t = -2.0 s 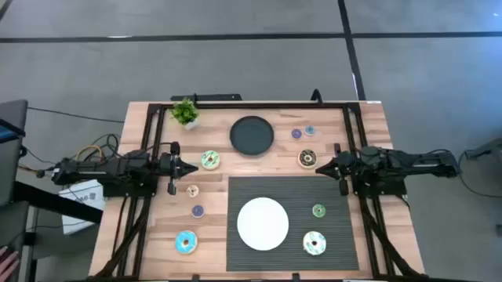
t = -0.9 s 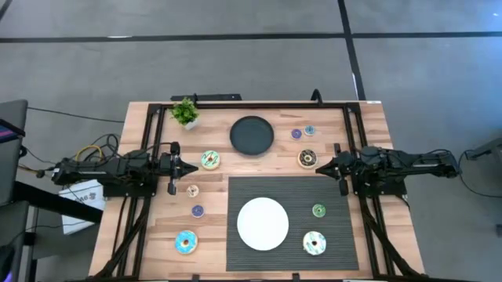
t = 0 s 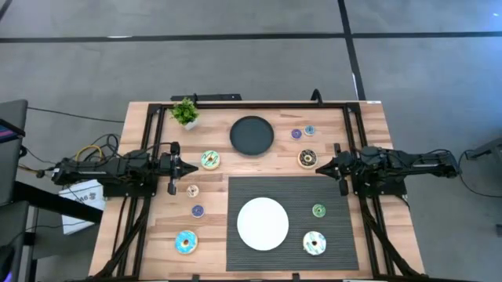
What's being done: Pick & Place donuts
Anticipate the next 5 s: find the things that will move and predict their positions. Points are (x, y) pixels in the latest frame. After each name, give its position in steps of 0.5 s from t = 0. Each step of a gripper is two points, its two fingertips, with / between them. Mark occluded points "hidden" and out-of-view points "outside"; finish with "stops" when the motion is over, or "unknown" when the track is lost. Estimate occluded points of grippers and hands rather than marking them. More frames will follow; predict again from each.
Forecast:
robot's left gripper: (198, 169)/(198, 169) (198, 169)/(198, 169) (198, 169)/(198, 169) (196, 168)/(196, 168) (193, 167)/(193, 167) (203, 175)/(203, 175) (199, 177)/(200, 184) (197, 176)/(197, 188) (194, 178)/(198, 188) (184, 183)/(193, 189) (189, 188)/(197, 193)

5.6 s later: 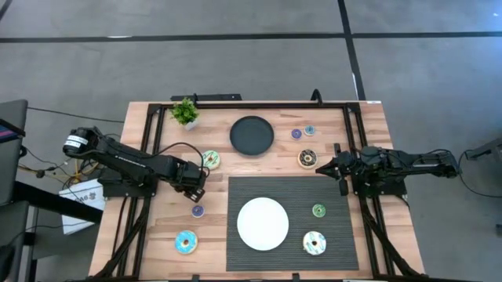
small white sprinkled donut: (192, 190) (192, 190) (195, 188) (204, 179) (242, 132) (245, 130) stops
robot's left gripper: (186, 189)/(191, 193) (188, 190)/(190, 192) (189, 189)/(190, 190) (207, 170)/(208, 171) (235, 137)/(236, 138) (245, 125)/(246, 126) (244, 124)/(246, 126) (243, 122)/(247, 127) (243, 114)/(247, 120) (228, 141)/(230, 147) (209, 155)/(211, 162)

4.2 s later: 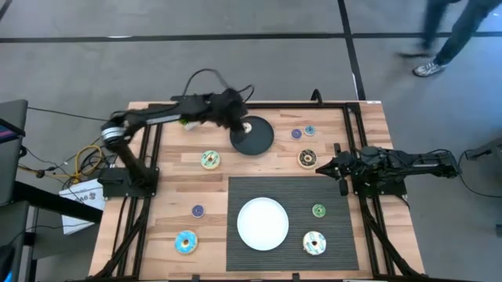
robot's left gripper: (241, 122)/(244, 128) (217, 149)/(220, 156) (209, 161)/(211, 168) (210, 163)/(211, 170) (213, 165)/(214, 173) (214, 160)/(215, 168) (214, 164)/(214, 172) stops
robot's right gripper: (316, 171)/(316, 171) (316, 171)/(316, 171) (315, 171)/(315, 171) (315, 167)/(315, 167) (314, 152)/(314, 152) (305, 130)/(305, 130) (306, 143)/(309, 140) (309, 153)/(319, 145) (308, 157)/(318, 150) (307, 159)/(317, 153) (307, 160)/(316, 154)

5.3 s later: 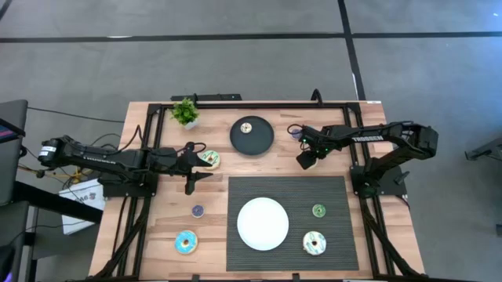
large chocolate sprinkled donut: (307, 158) (307, 158) (307, 158) (307, 158) (307, 158) (310, 160) hidden hidden (270, 193) (267, 198) (263, 204)
robot's right gripper: (308, 159)/(315, 155) (308, 160)/(314, 155) (308, 159)/(313, 156) (308, 159)/(313, 156) (309, 159)/(313, 156) (311, 160)/(316, 157) (306, 159)/(310, 155) (297, 166)/(301, 163) (277, 188)/(280, 183) (263, 207)/(266, 201) (264, 207)/(267, 202)

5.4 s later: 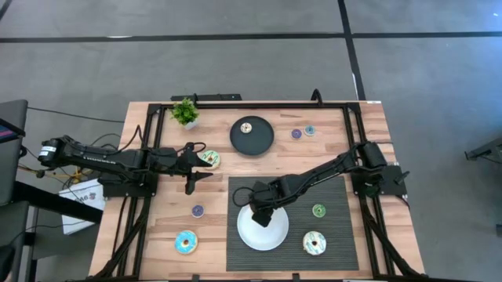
robot's left gripper: (213, 166)/(213, 173) (213, 166)/(213, 173) (213, 166)/(213, 173) (213, 166)/(213, 173) (213, 164)/(214, 171) (210, 186)/(211, 194) (201, 204)/(203, 211) (198, 206)/(200, 213) (197, 206)/(200, 213) (198, 202)/(202, 212) (196, 203)/(201, 217)
robot's right gripper: (263, 208)/(267, 202) (264, 210)/(269, 200) (273, 198)/(277, 189) (293, 188)/(294, 186) (293, 171)/(293, 170) stops

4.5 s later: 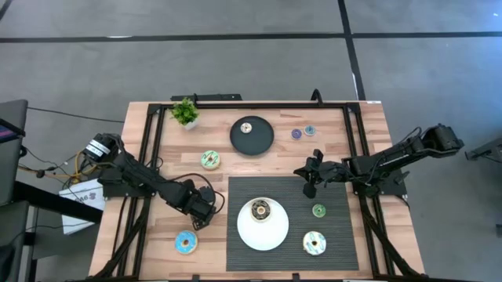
robot's left gripper: (198, 202)/(202, 212) (196, 203)/(201, 217) (194, 202)/(200, 216) (193, 199)/(199, 214) (195, 195)/(201, 210) (191, 199)/(197, 214) (190, 201)/(196, 214) (191, 202)/(195, 212) (194, 195)/(198, 205) (225, 155)/(228, 165) (241, 130)/(244, 139)

